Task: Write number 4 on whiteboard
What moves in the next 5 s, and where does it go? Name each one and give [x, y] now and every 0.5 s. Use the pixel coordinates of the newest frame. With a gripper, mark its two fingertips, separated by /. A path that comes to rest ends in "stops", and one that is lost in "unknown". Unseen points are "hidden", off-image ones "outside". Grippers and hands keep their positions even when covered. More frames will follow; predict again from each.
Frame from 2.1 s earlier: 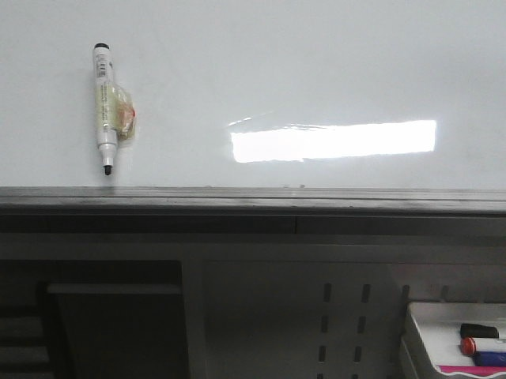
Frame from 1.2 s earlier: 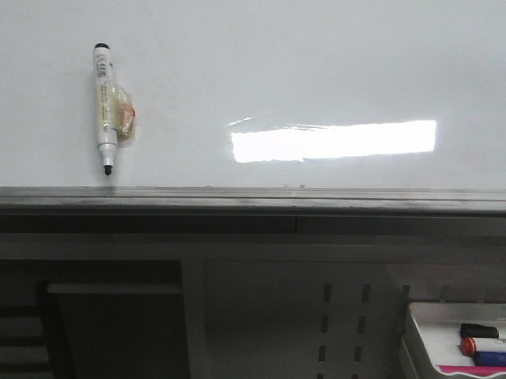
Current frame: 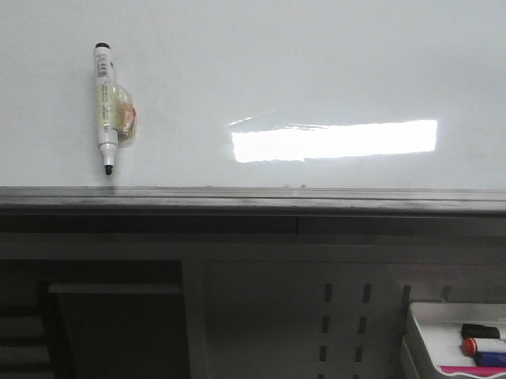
white marker with taped red magnet: [108, 110] [108, 110] [108, 110] [108, 110] [108, 110] [115, 102] [125, 93] [124, 60] [119, 29] [167, 67] [193, 83]
robot's left gripper: outside outside outside outside outside [90, 140]/[136, 136] [113, 157]/[122, 156] [108, 117]/[116, 122] [70, 59]/[76, 70] [122, 138]/[122, 155] [140, 132]/[140, 150]

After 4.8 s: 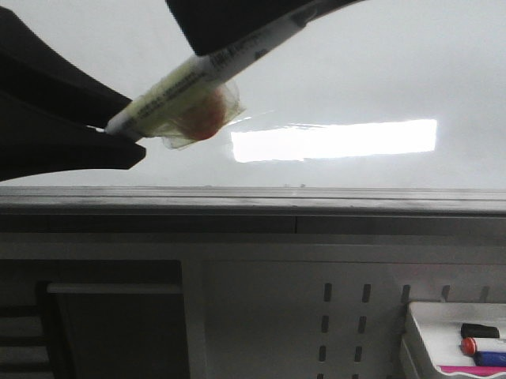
white marker with taped red magnet: [191, 85] [195, 79] [193, 75] [178, 53] [172, 27] [191, 57] [215, 96] [249, 97] [234, 117] [190, 120] [139, 115]
robot's left gripper: [134, 137]/[134, 155] [143, 130]/[143, 147] [143, 128]/[143, 148] outside/[23, 87] outside outside outside outside outside outside [93, 156]/[107, 197]
robot's right gripper: outside outside [263, 1]/outside [259, 23]/[270, 21] outside [240, 26]/[250, 26] [260, 43]/[270, 43] outside [266, 54]/[275, 53] [233, 55]/[242, 53] [193, 43]/[202, 40]

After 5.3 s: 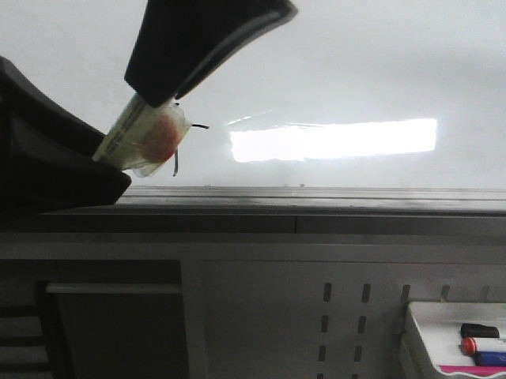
white marker with taped red magnet: [140, 127] [138, 123] [62, 81] [70, 97] [85, 108] stops
robot's left gripper: [109, 162]/[118, 188] [113, 169]/[117, 181] [52, 147]/[62, 147] [69, 149]/[79, 146] [71, 159]/[109, 150] [4, 8]/[18, 4] outside outside outside outside outside
robot's right gripper: [195, 52]/[204, 50] [191, 46]/[201, 44] outside outside outside outside outside outside stops

